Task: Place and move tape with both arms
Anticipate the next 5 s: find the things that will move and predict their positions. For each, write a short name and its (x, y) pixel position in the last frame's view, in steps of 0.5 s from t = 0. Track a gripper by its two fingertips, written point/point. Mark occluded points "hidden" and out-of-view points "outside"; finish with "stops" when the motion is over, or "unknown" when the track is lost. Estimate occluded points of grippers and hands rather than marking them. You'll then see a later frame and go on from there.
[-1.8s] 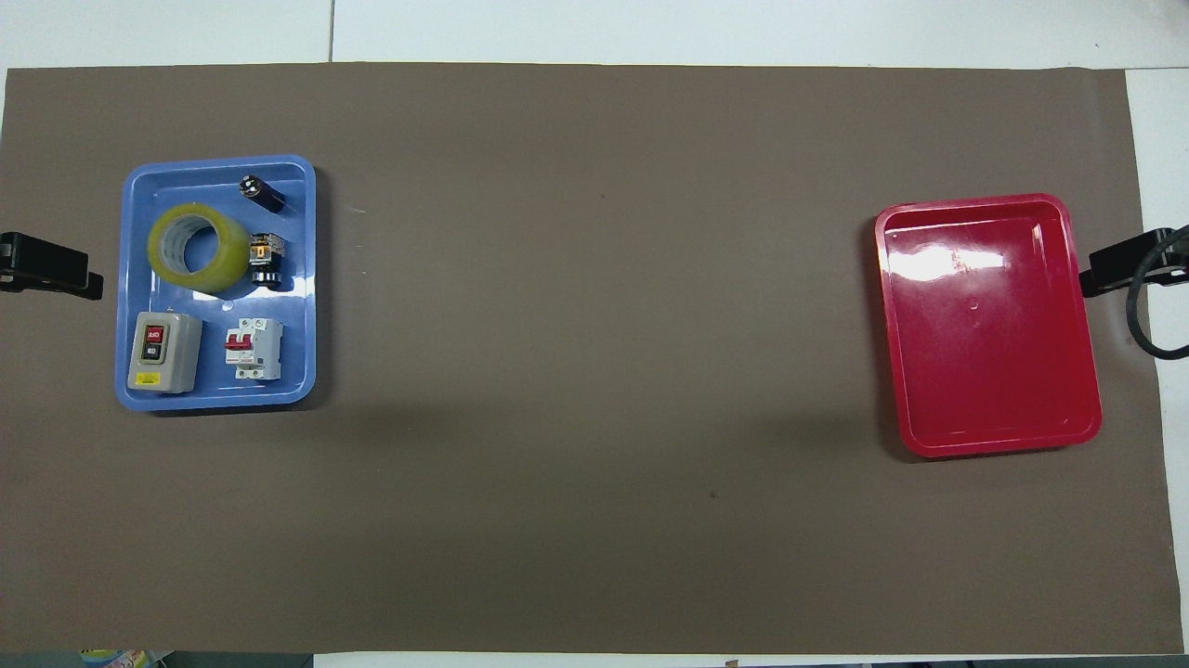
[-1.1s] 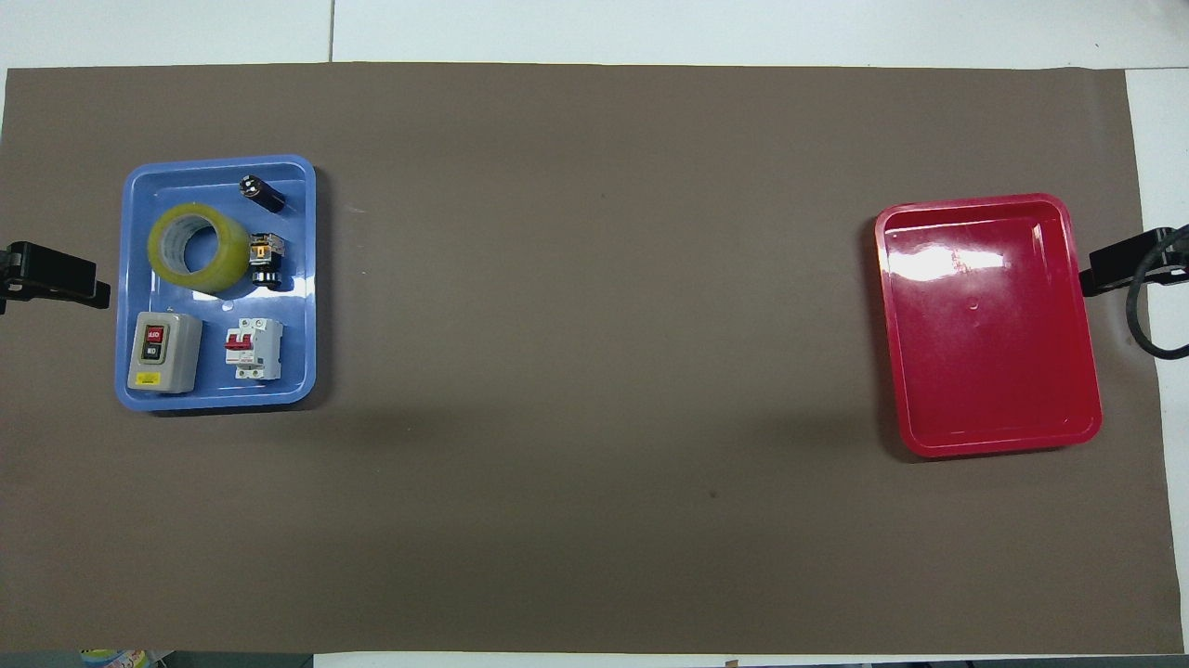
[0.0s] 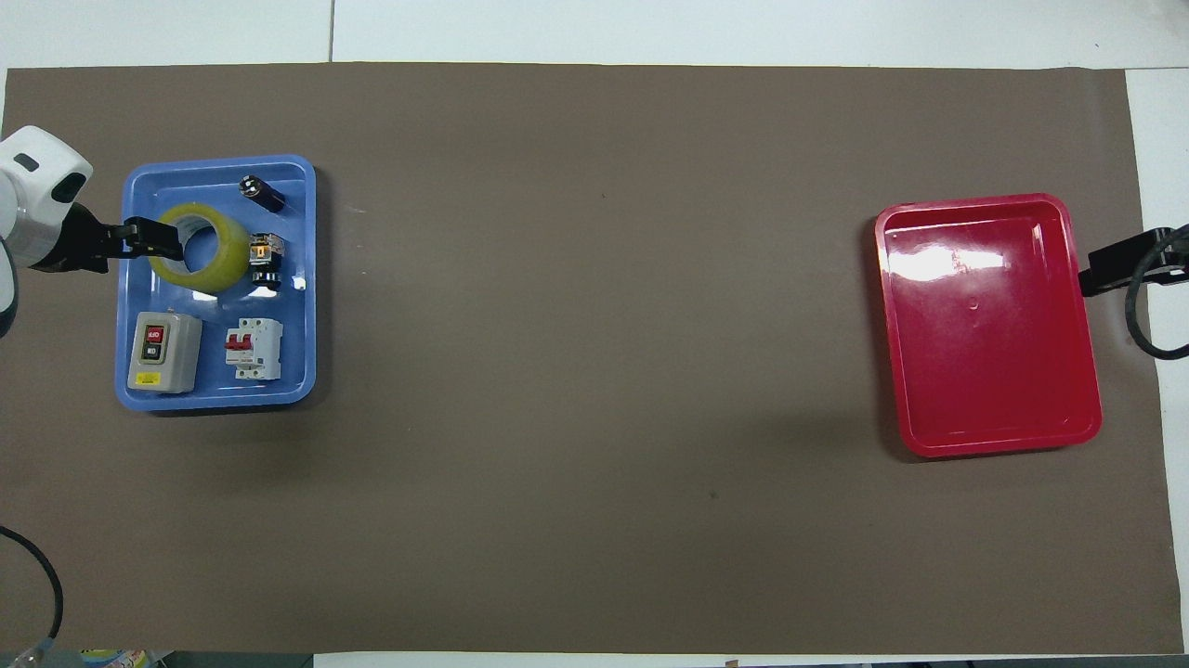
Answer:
yellow tape roll: (199, 247) (199, 247) (200, 248) (201, 249) (197, 253) (232, 247) (381, 264) (520, 295) (565, 311) (586, 320) (583, 317)
robot's left gripper: (167, 248)/(95, 261) (181, 250)/(114, 267) (196, 249)/(132, 269) (196, 252)/(146, 268) (171, 262)/(157, 267) (172, 257)/(155, 262) (359, 269)/(343, 274) (491, 297)/(476, 302) (556, 321)/(541, 325) (560, 284)/(510, 299) (409, 283)/(334, 298)
robot's right gripper: outside/(1091, 281) outside/(1091, 281) outside/(1090, 282) outside/(1090, 282) outside/(1090, 282) outside/(1089, 283) outside/(1087, 287) outside/(1087, 289) outside/(1089, 292) outside/(1088, 299) (1000, 253)/(902, 261)

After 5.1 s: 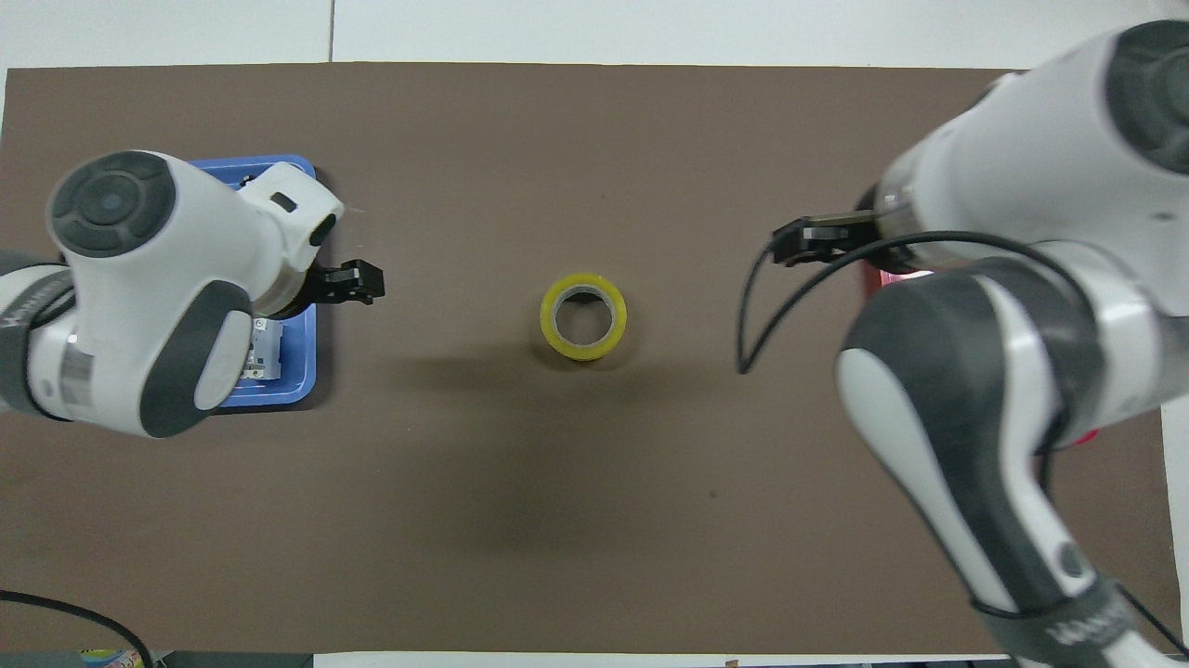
yellow tape roll: (583, 317) (583, 317) (583, 317) (583, 317) (590, 315) (671, 300) (936, 264) (972, 296) (989, 320) stops
robot's left gripper: (356, 290)/(277, 303) (163, 282)/(74, 294) (90, 292)/outside stops
robot's right gripper: (874, 249)/(782, 254) (683, 279)/(612, 277) (660, 306)/(593, 308) (647, 321)/(604, 322) (638, 323)/(607, 324) (684, 290)/(668, 289) (991, 252)/(974, 253) (1028, 290)/(1013, 292) (1039, 311)/(1024, 313) (1054, 309)/(1019, 314) (1159, 264)/(1073, 278)

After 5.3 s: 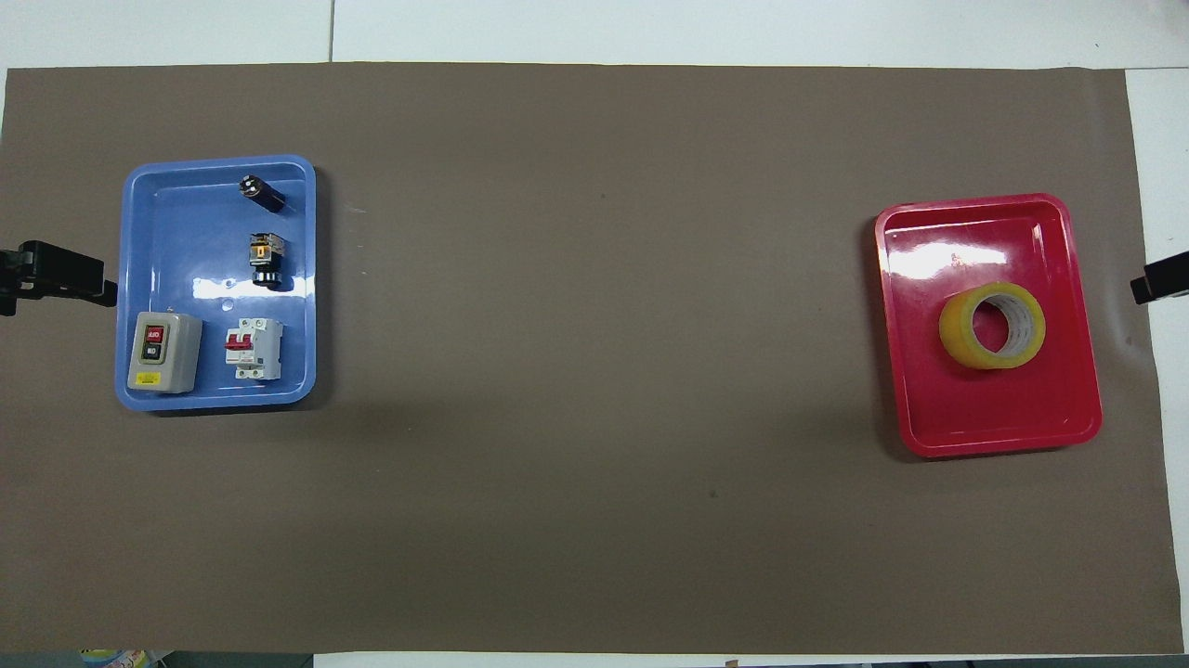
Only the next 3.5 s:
robot's right gripper: outside/(1146, 288) outside/(1162, 308) outside/(1137, 305) outside/(1111, 305) outside/(1121, 307) outside/(1089, 304) outside/(1124, 303) outside/(1126, 302)

